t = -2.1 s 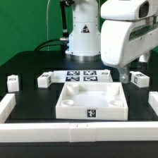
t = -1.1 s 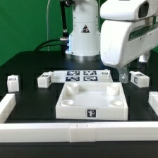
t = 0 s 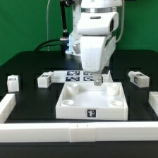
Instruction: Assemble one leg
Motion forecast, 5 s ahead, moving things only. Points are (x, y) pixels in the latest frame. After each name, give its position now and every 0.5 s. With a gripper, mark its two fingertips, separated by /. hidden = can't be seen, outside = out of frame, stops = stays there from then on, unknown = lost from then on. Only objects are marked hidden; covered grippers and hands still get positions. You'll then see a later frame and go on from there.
white square tabletop: (92, 101) (92, 101) (92, 101) (91, 101) (89, 101) (95, 103) (112, 108) (120, 109) stops
gripper: (99, 84)/(104, 74) (91, 86)/(93, 77) (91, 95)/(93, 84) (92, 93)/(93, 86) (92, 90)/(92, 89) (92, 90)/(92, 89) (110, 96)/(109, 95) (118, 98)/(118, 97) (119, 103)/(117, 93) (119, 103)/(117, 92) (116, 81)/(118, 73)

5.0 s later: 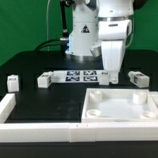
white table leg with markers: (139, 79) (139, 79) (139, 79) (139, 79) (139, 79) (139, 79) (139, 79) (139, 79) (139, 79) (139, 70) (139, 62)
gripper: (116, 81)/(118, 73) (114, 79)/(123, 72) (113, 80)/(133, 75) (128, 76)/(147, 72) (129, 76)/(147, 71) (130, 74)/(148, 69) (129, 80)/(147, 75) (130, 81)/(147, 76) (135, 79)/(143, 77) (133, 63)/(141, 61) (133, 58)/(141, 55)

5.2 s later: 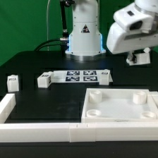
white square tabletop: (120, 109) (120, 109) (120, 109) (120, 109) (120, 109) (120, 109) (120, 109) (120, 109) (120, 109) (117, 108) (115, 107)
white table leg with markers: (139, 59) (134, 56) (129, 59) (140, 63) (149, 69) (155, 81) (157, 86) (157, 87) (156, 94) (149, 98) (146, 97)
gripper: (134, 60)/(142, 58) (128, 58)/(137, 56) (123, 60)/(132, 59) (131, 62)/(142, 61) (140, 67)/(150, 65) (150, 81)/outside (154, 88)/outside (149, 87)/outside (150, 95)/outside (141, 100)/(153, 98) (136, 102)/(151, 99)

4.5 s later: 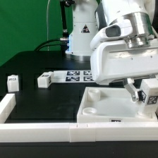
white square tabletop: (117, 108) (115, 107) (115, 107) (115, 107) (115, 107) (115, 107) (116, 107) (116, 108) (117, 107) (120, 107) (123, 108)
white table leg with markers: (149, 98) (146, 97) (146, 97) (146, 98) (146, 98) (146, 98) (146, 98) (146, 98) (146, 98) (148, 97) (153, 97)
gripper: (141, 100)/(153, 98) (136, 102)/(151, 99) (130, 103)/(156, 99) (130, 98)/(157, 94) (135, 88)/outside (138, 88)/outside (131, 91)/outside (137, 91)/(149, 87) (137, 90)/(151, 88) (146, 88)/outside (153, 86)/outside

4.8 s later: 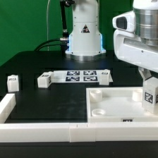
gripper: (152, 87)/outside (148, 85)/outside (143, 90)/outside (144, 96)/outside (149, 93)/outside (146, 92)/outside (149, 90)/outside (151, 90)/outside (141, 92)/outside (142, 97)/outside (148, 95)/outside

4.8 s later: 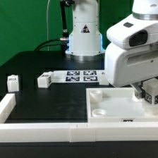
gripper: (145, 97)/outside (149, 95)/outside (149, 93)/outside (151, 91)/outside (153, 89)/outside (145, 93)/outside (142, 99)/outside (150, 99)/outside (149, 98)/outside (147, 97)/outside (148, 96)/outside

